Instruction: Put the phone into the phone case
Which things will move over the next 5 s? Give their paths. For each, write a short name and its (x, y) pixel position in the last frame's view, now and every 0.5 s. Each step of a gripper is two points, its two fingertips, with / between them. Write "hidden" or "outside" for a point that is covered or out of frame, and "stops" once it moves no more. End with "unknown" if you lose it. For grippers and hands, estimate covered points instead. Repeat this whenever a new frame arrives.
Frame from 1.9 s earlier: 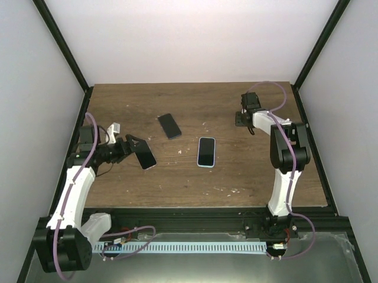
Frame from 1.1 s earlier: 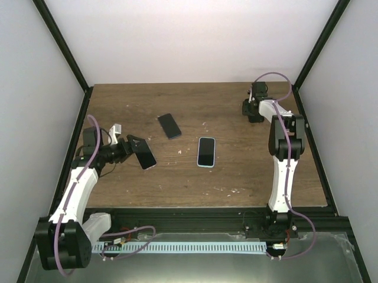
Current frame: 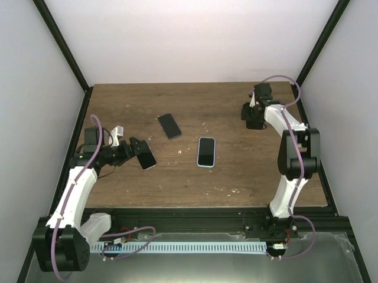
black phone case: (253, 116) (222, 129) (193, 148) (185, 160) (184, 162) stops
dark blue phone: (169, 126) (169, 126) (169, 126) (169, 126) (169, 126) (169, 126) (169, 126) (169, 126) (172, 127) (174, 129) (176, 133)
robot's right gripper: (245, 116)/(245, 116) (210, 132)/(210, 132) (185, 149)/(186, 149) (177, 162)/(177, 162) (170, 157)/(180, 156) (168, 135)/(186, 130) (165, 131)/(182, 124) (162, 130)/(177, 122) (166, 130)/(179, 124) (168, 132)/(181, 125) (177, 139)/(188, 130)

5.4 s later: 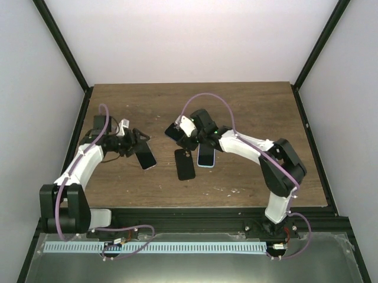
dark blue phone: (178, 136) (172, 152) (169, 155) (171, 156) (172, 149) (176, 130) (177, 124) (176, 121) (181, 127) (186, 137) (188, 146)
robot's left gripper: (141, 146)/(149, 138) (151, 144)/(157, 138) (156, 148)/(159, 143) (159, 146)/(159, 145) (158, 141)/(158, 141) (161, 122)/(161, 121) (160, 120)/(160, 119) (158, 119)/(158, 119) (154, 135)/(156, 123) (149, 150)/(158, 141) (150, 158)/(160, 150)
robot's right gripper: (177, 143)/(186, 130) (173, 163)/(176, 146) (171, 165)/(173, 147) (172, 166)/(174, 148) (172, 150)/(186, 136) (176, 138)/(181, 141) (179, 126)/(182, 129) (179, 123)/(179, 124) (183, 129)/(183, 129) (195, 139)/(196, 138) (193, 143)/(194, 143)

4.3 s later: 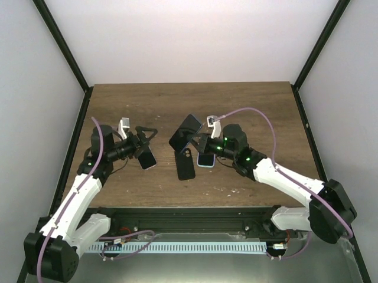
dark blue phone: (185, 133) (187, 142) (189, 151) (188, 156) (186, 159) (185, 162) (185, 164) (185, 165) (183, 165) stops
robot's left gripper: (149, 142)/(157, 131) (149, 155)/(159, 147) (152, 159)/(161, 151) (155, 160)/(162, 154) (158, 162)/(165, 156) (160, 163)/(166, 157) (161, 163)/(167, 157) (167, 165)/(172, 160) (171, 158)/(174, 154) stops
robot's right gripper: (188, 136)/(189, 136) (195, 137)/(196, 137) (193, 150)/(194, 150) (191, 156)/(193, 156) (188, 156)/(191, 157) (187, 159)/(188, 159) (189, 162)/(190, 162) (188, 163)/(190, 164) (186, 163)/(188, 164) (183, 164)/(184, 164) (180, 164)/(184, 166)

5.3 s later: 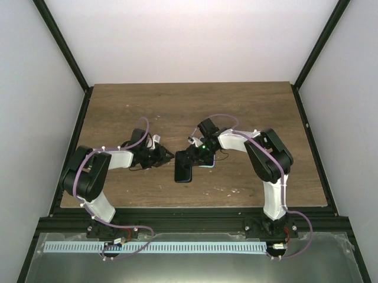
robot's left gripper: (170, 159)/(174, 156) (169, 162)/(173, 158) (171, 161)/(175, 158) (169, 161)/(174, 157) (167, 164)/(172, 160) (169, 168)/(174, 164) (171, 171)/(174, 168) (174, 173)/(176, 170) (168, 168)/(172, 164) stops
robot's right gripper: (182, 163)/(188, 165) (188, 162)/(193, 164) (192, 165)/(199, 167) (189, 165)/(196, 169) (186, 163)/(190, 165) (188, 165)/(194, 167) (184, 160)/(191, 163) (180, 158)/(187, 161) (182, 162)/(191, 166) (179, 162)/(187, 167) (180, 163)/(186, 170)

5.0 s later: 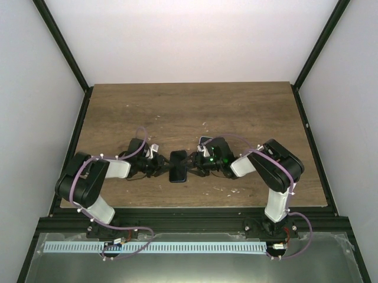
black phone case: (178, 166) (177, 166) (177, 166) (178, 166) (178, 166) (180, 165) (176, 155) (172, 153) (173, 153) stops
dark blue phone: (178, 166) (176, 165) (177, 166) (177, 166) (177, 165) (179, 165) (176, 155) stops
robot's left gripper: (170, 169)/(174, 165) (170, 172)/(174, 168) (171, 174)/(174, 170) (171, 174)/(174, 170) (171, 174)/(175, 170) (171, 174)/(176, 170) (168, 161)/(171, 155) (170, 154)/(170, 154) (170, 153)/(170, 152) (171, 153)/(171, 153) (172, 155)/(172, 154)
robot's right gripper: (180, 163)/(186, 170) (178, 160)/(182, 166) (178, 165)/(181, 168) (181, 166)/(182, 167) (177, 166)/(180, 168) (181, 169)/(182, 169) (178, 159)/(179, 159) (176, 157)/(177, 158) (178, 163)/(179, 164) (179, 166)/(180, 166) (180, 165)/(182, 166)

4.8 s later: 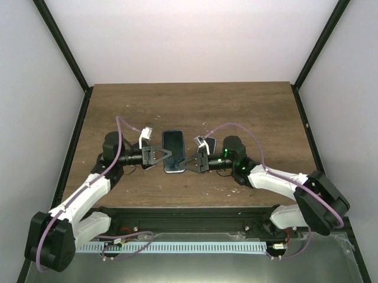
black phone case: (174, 152) (177, 158) (180, 161) (181, 160) (180, 162) (180, 163) (181, 164) (183, 169) stops
dark blue phone: (174, 152) (177, 158) (180, 161) (181, 160) (180, 162) (180, 163) (181, 164) (183, 169) stops
robot's left gripper: (171, 153)/(171, 153) (175, 159)/(175, 159) (177, 162)/(177, 162) (178, 161)/(178, 161) (178, 162)/(178, 162) (177, 164)/(177, 164) (178, 162)/(178, 163) (178, 157)/(178, 158) (178, 155)/(178, 155) (176, 151)/(177, 153) (175, 151)/(177, 152)
robot's right gripper: (179, 165)/(181, 166) (182, 160)/(185, 160) (187, 149)/(189, 149) (192, 145)/(193, 145) (193, 140)/(197, 139) (188, 146)/(190, 145) (189, 146)/(190, 146) (189, 152)/(190, 152) stops

